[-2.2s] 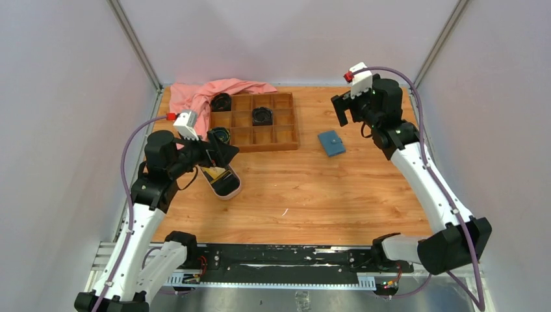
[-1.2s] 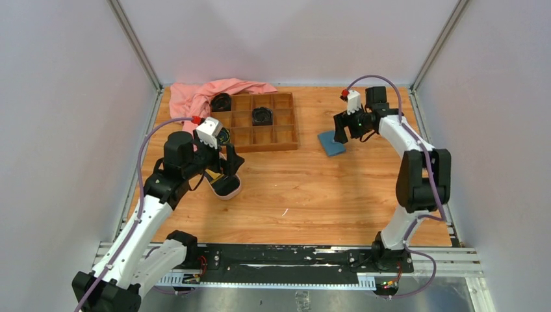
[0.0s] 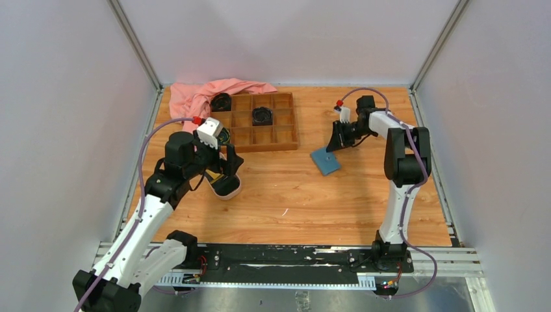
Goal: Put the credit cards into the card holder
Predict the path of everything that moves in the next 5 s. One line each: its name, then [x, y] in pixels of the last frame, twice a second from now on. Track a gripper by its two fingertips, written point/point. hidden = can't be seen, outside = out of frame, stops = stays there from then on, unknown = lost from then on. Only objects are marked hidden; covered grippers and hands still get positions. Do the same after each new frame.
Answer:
blue card holder: [325, 161] [311, 195] [307, 202] stops
robot's left gripper: [222, 149]/[243, 159] [236, 158]/[253, 165] [257, 181]/[271, 188] [267, 191]/[281, 195] [273, 191]/[283, 193] [283, 193]/[291, 195] [288, 197]/[294, 198] [294, 197]/[294, 197] stops
robot's right gripper: [327, 151]/[328, 151] [306, 188]/[307, 187] [309, 189]/[311, 172] [314, 213]/[306, 191] [310, 204]/[307, 192] [309, 202]/[307, 194] [307, 198]/[307, 197] [308, 199]/[307, 196] [304, 198]/[303, 188] stops

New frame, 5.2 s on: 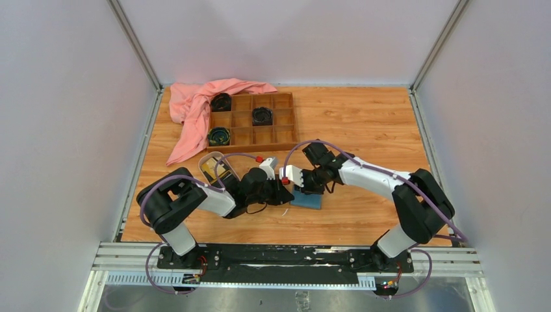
robot's left gripper: [294, 197]/[294, 197] [293, 198]/[293, 198] [285, 194]/[289, 195] [256, 179]/[271, 184] [249, 183]/[262, 188] [264, 198]/[278, 198] [282, 203]/[295, 193] [292, 198]/[303, 184] [287, 197]/[297, 184] [279, 193]/[282, 190] [273, 190]/[274, 190]
robot's right gripper: [307, 192]/[306, 191] [311, 184]/[311, 184] [313, 182]/[313, 182] [311, 182]/[311, 181] [310, 182]/[310, 182] [307, 178]/[307, 178] [305, 175]/[305, 175] [305, 174]/[305, 174] [305, 175]/[305, 174] [308, 174]/[308, 174] [317, 182]/[317, 182]

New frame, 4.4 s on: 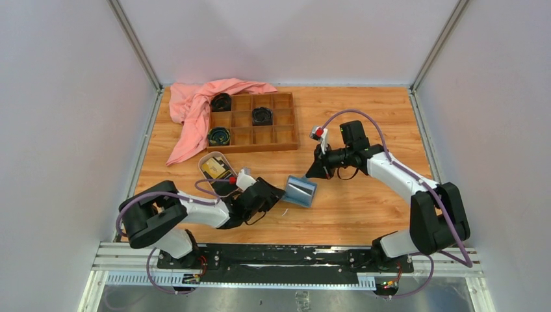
robot's left gripper: [280, 194]/[284, 190] [275, 191]/[275, 191] [274, 186]/[287, 186] [283, 201]/[291, 200] [276, 191]/[276, 191] [280, 184]/[280, 184] [280, 186]/[280, 186] [280, 186]/[280, 186] [280, 187]/[280, 187] [281, 188]/[281, 188] [280, 189]/[286, 190]
robot's right gripper: [307, 175]/[307, 174] [317, 180]/[317, 180] [311, 187]/[311, 187] [309, 187]/[309, 187] [320, 179]/[320, 179] [324, 178]/[328, 172] [312, 175]/[313, 165] [310, 180]/[312, 179] [308, 184]/[311, 183] [305, 187]/[309, 186] [294, 188]/[296, 188]

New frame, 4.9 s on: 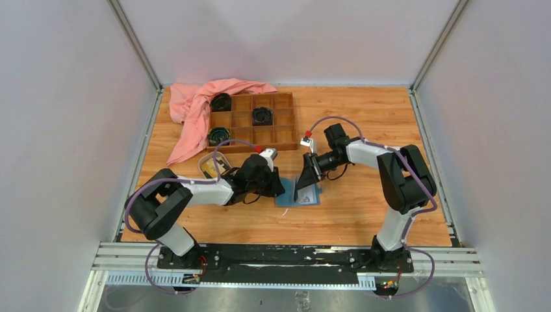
robot's left gripper: [281, 190]/[285, 190] [269, 186]/[277, 186] [265, 176]/[277, 179] [277, 180]/[287, 182] [288, 193]/[291, 193] [291, 194]/[293, 194] [292, 194]/[293, 194] [282, 188]/[287, 188] [272, 182]/[277, 183] [276, 187]/[280, 187] [288, 190]/[289, 191]
robot's right gripper: [296, 188]/[298, 187] [284, 194]/[286, 193] [295, 186]/[297, 179] [307, 191]/[311, 189] [308, 192]/[314, 191] [307, 191]/[313, 191] [305, 190]/[308, 191] [295, 191]/[297, 192] [288, 199]/[291, 199] [304, 184]/[305, 180] [306, 184]/[307, 182]

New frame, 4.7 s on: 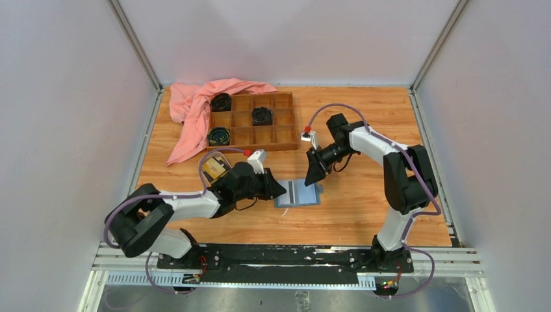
robot's left gripper: [284, 190]/[286, 190] [282, 184]/[284, 185] [228, 169]/[253, 175] [213, 170]/[237, 176] [211, 165]/[237, 172] [208, 155]/[233, 166] [209, 160]/[232, 171] [212, 161]/[235, 172] [204, 162]/[222, 170] [211, 158]/[224, 169] [211, 163]/[222, 175]
robot's right gripper: [305, 184]/[307, 181] [308, 182]/[309, 180] [309, 162]/[313, 145] [307, 177]/[310, 162] [303, 180]/[304, 172] [300, 187]/[301, 187] [291, 197]/[293, 196] [292, 196]/[294, 195] [295, 188]/[294, 184] [299, 185]/[298, 180] [299, 185]/[299, 181]

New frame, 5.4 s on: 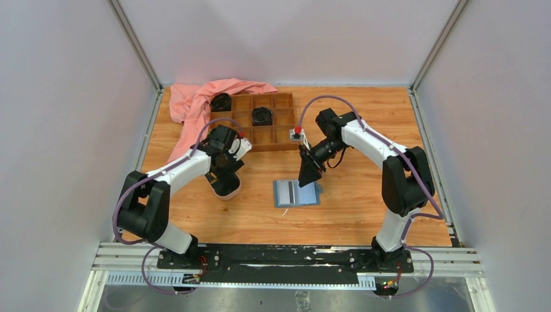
oval tray with credit cards: [220, 176] [220, 175] [220, 175] [220, 175] [220, 175] [220, 175] [220, 176] [224, 180] [225, 182] [226, 182] [232, 185]
robot's left gripper: [211, 163]/[223, 176] [209, 164]/[217, 174] [208, 158]/[218, 170] [210, 162]/[221, 174] [220, 158]/[235, 170] [219, 175]/[231, 184] [222, 178]/[234, 186] [229, 183]/[234, 186] [227, 182]/[236, 187] [230, 186]/[237, 189] [238, 188]/[240, 188]

